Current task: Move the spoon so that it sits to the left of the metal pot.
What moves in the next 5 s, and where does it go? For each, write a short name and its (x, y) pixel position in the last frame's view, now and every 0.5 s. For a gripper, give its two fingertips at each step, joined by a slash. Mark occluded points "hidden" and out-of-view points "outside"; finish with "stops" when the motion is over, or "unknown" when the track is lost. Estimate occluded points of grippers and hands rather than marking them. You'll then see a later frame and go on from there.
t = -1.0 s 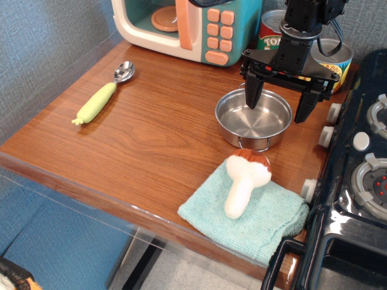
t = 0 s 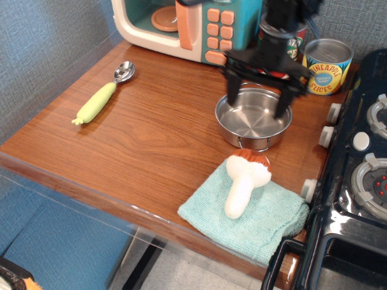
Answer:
spoon with yellow-green handle: (103, 94) (103, 94) (103, 94) (94, 94) (102, 93) (116, 93) (182, 88) (192, 99) (195, 102) (196, 108) (197, 109)
black robot gripper: (231, 104)/(278, 117) (147, 92)/(189, 103) (90, 98)/(122, 109) (73, 105)/(102, 116) (80, 103)/(99, 111) (97, 105)/(116, 112) (161, 102)/(181, 109) (171, 112)/(191, 120) (173, 115)/(193, 123) (165, 112)/(198, 123) (169, 92)/(206, 108)

